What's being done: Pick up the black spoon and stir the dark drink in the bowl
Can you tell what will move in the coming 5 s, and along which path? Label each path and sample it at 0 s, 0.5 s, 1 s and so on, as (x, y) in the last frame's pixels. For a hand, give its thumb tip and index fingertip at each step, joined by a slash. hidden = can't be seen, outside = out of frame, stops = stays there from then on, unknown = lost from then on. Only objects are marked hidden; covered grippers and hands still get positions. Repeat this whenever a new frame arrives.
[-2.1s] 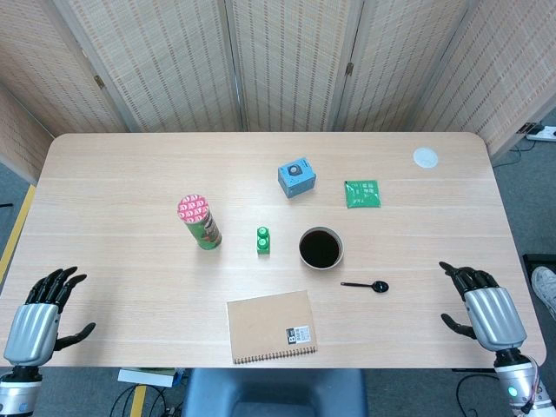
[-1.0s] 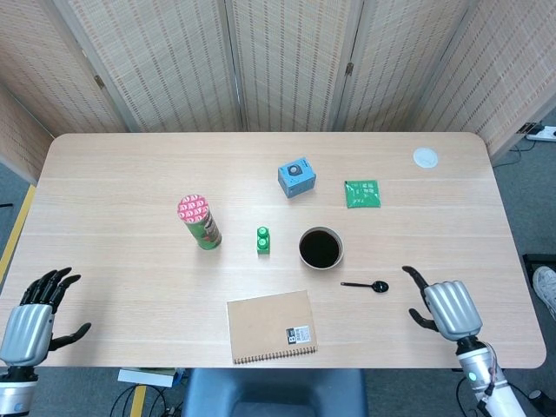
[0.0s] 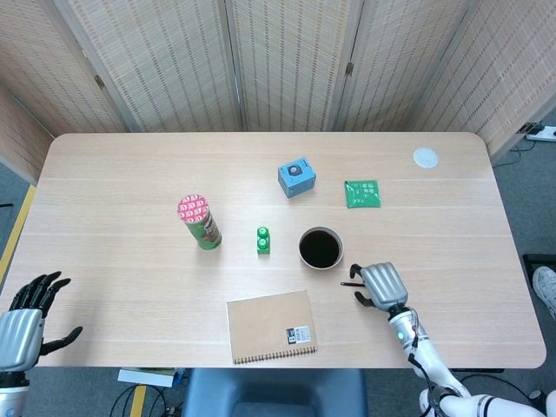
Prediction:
black spoon: (367, 286) (367, 286) (368, 287) (369, 290) (369, 294) (370, 292) (369, 290) (368, 289) (367, 281) (361, 265) (329, 252)
left robot hand: (81, 328)/(69, 280) (79, 329)/(67, 281) (78, 330)/(67, 282) (77, 331)/(65, 283) (74, 332)/(61, 285) (71, 334)/(57, 287) (70, 335)/(55, 287) (68, 335)/(53, 288) (69, 334)/(53, 287) (70, 333)/(56, 285) (65, 334)/(50, 287)
right robot hand: (355, 293)/(352, 277) (350, 291)/(347, 278) (351, 293)/(349, 283) (356, 297)/(353, 289) (361, 300)/(357, 291) (351, 300)/(347, 295) (350, 300)/(346, 295) (351, 300)/(346, 295) (349, 290)/(346, 284) (347, 271)/(344, 265) (313, 256)/(311, 249)

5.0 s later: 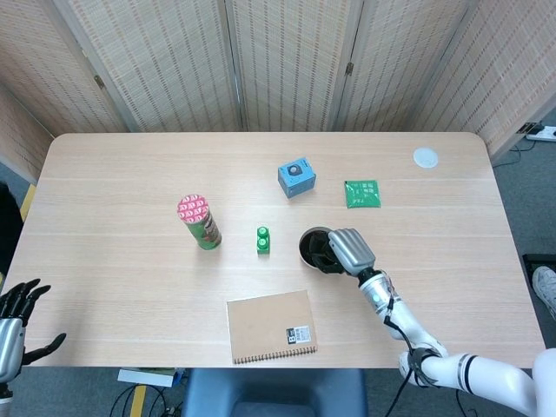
black spoon: (330, 252) (315, 246) (321, 251) (321, 250) (312, 247) (321, 253) (325, 246) (315, 246) (322, 252) (319, 245) (310, 249)
right robot hand: (314, 256)/(312, 249) (301, 247)/(299, 241) (307, 254)/(304, 247) (306, 252)/(304, 245) (294, 247)/(292, 241) (306, 255)/(303, 249) (314, 247)/(311, 240) (300, 246)/(297, 240) (308, 254)/(305, 248) (304, 245)/(302, 239) (293, 249)/(290, 244)

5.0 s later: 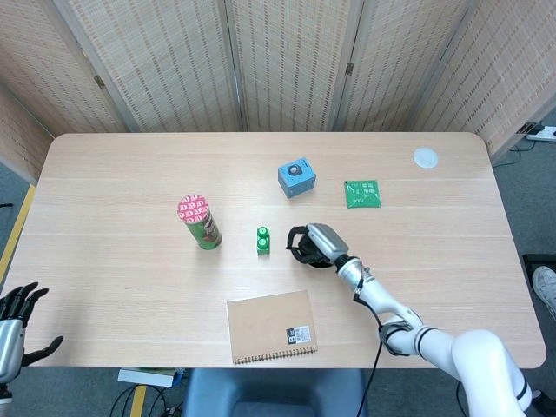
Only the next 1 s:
black spoon: (309, 249) (322, 253) (321, 244)
right robot hand: (292, 250)/(289, 245) (307, 255)/(304, 248) (308, 243)/(305, 237)

